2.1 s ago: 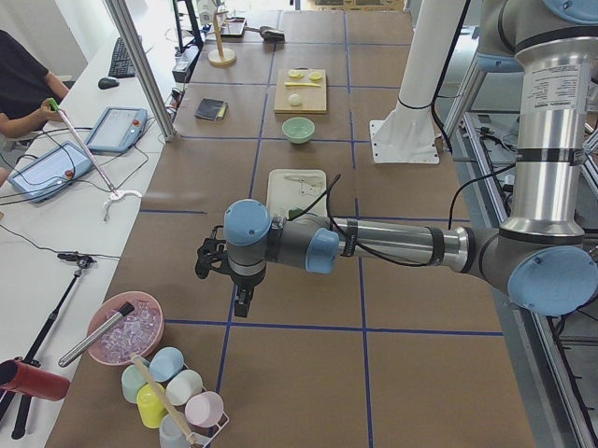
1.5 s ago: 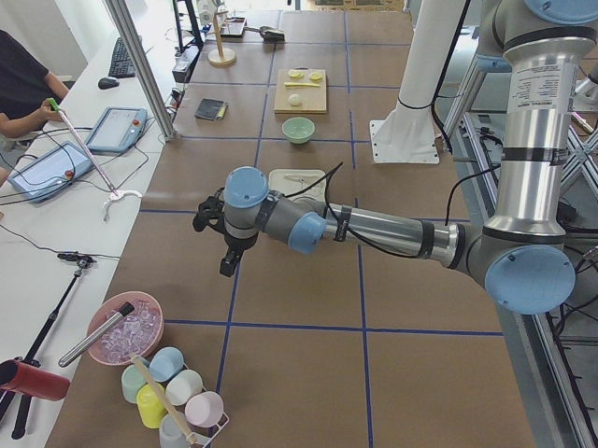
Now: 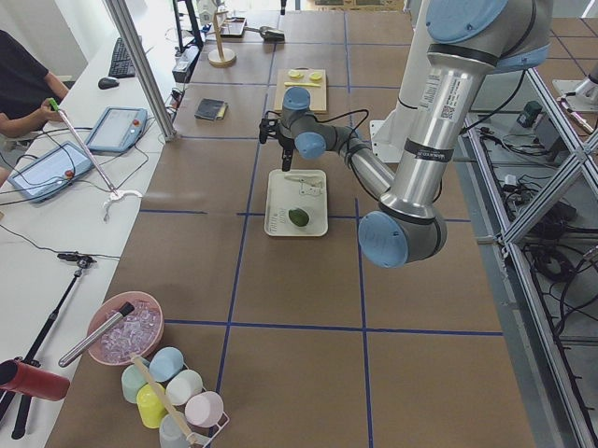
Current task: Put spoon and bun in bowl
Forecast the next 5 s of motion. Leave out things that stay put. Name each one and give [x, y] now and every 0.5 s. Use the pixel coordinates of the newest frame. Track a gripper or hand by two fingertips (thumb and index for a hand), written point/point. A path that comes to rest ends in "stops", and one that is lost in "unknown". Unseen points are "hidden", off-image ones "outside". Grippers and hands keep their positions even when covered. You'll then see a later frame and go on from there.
white spoon: [302, 179] [302, 179] [302, 179] [302, 179] [302, 179] [302, 179] [302, 179] [301, 178] [296, 175] [292, 173] [285, 159]
human hand on the left: [54, 105]/[63, 118] [61, 98]/[68, 108] [67, 90]/[73, 98] [74, 82]/[79, 88] [75, 81]/[79, 87] [67, 76]/[73, 83] [58, 70]/[66, 77] [50, 66]/[60, 74] [49, 71]/[59, 79] [47, 76]/[58, 85] [37, 66]/[48, 74]
human hand on the right: outside outside outside [157, 26]/[166, 22] [171, 22]/[181, 19] [139, 41]/[147, 40] [93, 65]/[98, 69] [58, 84]/[61, 92] [56, 86]/[60, 94] [54, 88]/[59, 96] [46, 76]/[46, 79]
robot's left gripper: [284, 170]/[286, 151] [289, 174]/[291, 157] [291, 179]/[293, 165] [293, 179]/[295, 167] [295, 180]/[296, 170] [294, 182]/[295, 172] [294, 182]/[295, 173] [294, 181]/[295, 174] [295, 180]/[296, 176] [293, 177]/[293, 174] [274, 160]/[275, 157]
robot's right gripper: [285, 16]/[285, 10] [287, 25]/[289, 20] [286, 30]/[287, 25] [285, 33]/[287, 27] [285, 33]/[287, 27] [285, 33]/[287, 27] [285, 33]/[287, 27] [285, 33]/[287, 27] [285, 33]/[287, 28] [285, 34]/[287, 28] [288, 44]/[290, 37]

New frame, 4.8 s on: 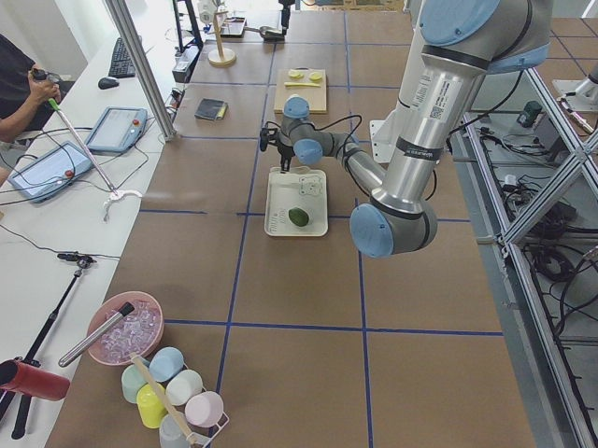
white spoon: [290, 171] [278, 142] [274, 129] [276, 125] [278, 122] [278, 121] [278, 121] [278, 120] [280, 116] [283, 117] [286, 122]
human hand on the left: [47, 78]/[57, 88] [23, 49]/[35, 55] [12, 31]/[24, 37] [10, 21]/[19, 27] [9, 13]/[16, 20] [27, 44]/[36, 53] [46, 76]/[56, 85] [47, 83]/[57, 91] [44, 87]/[54, 94] [50, 87]/[60, 94] [64, 83]/[71, 89]
human hand on the right: [53, 89]/[58, 97] [35, 59]/[30, 55] [24, 40]/[15, 31] [17, 29]/[10, 21] [12, 20]/[6, 13] [32, 51]/[31, 51] [51, 82]/[56, 89] [52, 84]/[59, 93] [49, 80]/[56, 91] [67, 65]/[74, 74] [103, 40]/[110, 43]
robot's left gripper: [282, 172]/[282, 168] [269, 145]/[269, 141] [270, 127]/[269, 123] [273, 125]/[273, 122] [274, 125]/[273, 122] [274, 124]/[273, 120] [274, 122]/[273, 119] [274, 121]/[273, 118] [275, 117]/[274, 113] [281, 119]/[280, 116] [287, 124]/[286, 120]
robot's right gripper: [287, 38]/[289, 32] [289, 57]/[291, 50] [297, 84]/[299, 74] [297, 96]/[298, 86] [292, 103]/[294, 92] [291, 105]/[293, 95] [293, 105]/[294, 96] [293, 103]/[293, 101] [288, 97]/[288, 96] [284, 91]/[284, 90] [282, 88]/[282, 87]

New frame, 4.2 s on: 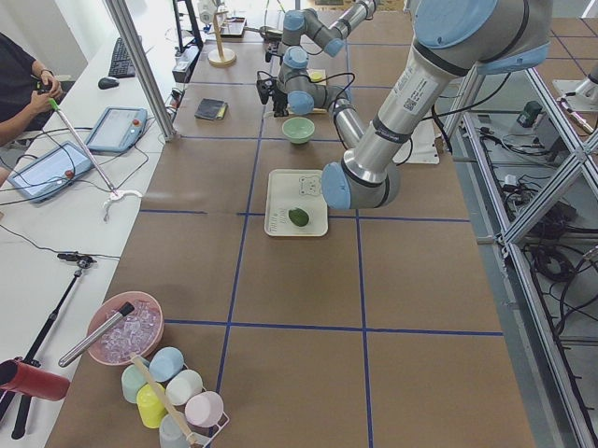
white spoon: [281, 114] [284, 119] [287, 124] [290, 129] [290, 129] [290, 130] hidden hidden [290, 130] stops
human hand on the left: [43, 90]/[53, 96] [56, 85]/[65, 91] [70, 81]/[76, 87] [80, 77]/[86, 83] [80, 77]/[86, 83] [80, 77]/[86, 83] outside outside outside outside outside
human hand on the right: [47, 78]/[53, 91] [83, 54]/[90, 60] [120, 29]/[127, 29] [152, 10]/[160, 5] [166, 16]/[175, 12] [173, 19]/[183, 16] outside outside outside outside outside
robot's left gripper: [277, 117]/[276, 113] [284, 122]/[283, 119] [288, 126]/[286, 117] [286, 129]/[281, 111] [275, 133]/[274, 114] [255, 148]/[257, 130] [229, 167]/[238, 151] [208, 196]/[224, 180] [199, 231]/[219, 212] [226, 276]/[243, 250] [238, 313]/[250, 282]
robot's right gripper: [286, 94]/[286, 92] [283, 89]/[283, 88] [282, 87]/[282, 86] [281, 87]/[281, 86] [280, 92]/[280, 92] [288, 114]/[288, 113] [292, 121]/[292, 121] [292, 123]/[293, 118] [288, 119]/[291, 111] [281, 97]/[283, 88] [278, 64]/[280, 54]

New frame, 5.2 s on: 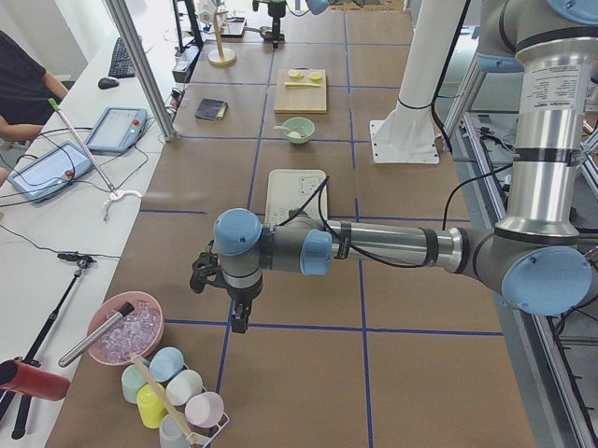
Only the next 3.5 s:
robot's right gripper: [277, 52]/[278, 43] [287, 28]/[286, 20] [293, 12]/[291, 6] [297, 10]/[296, 5] stops

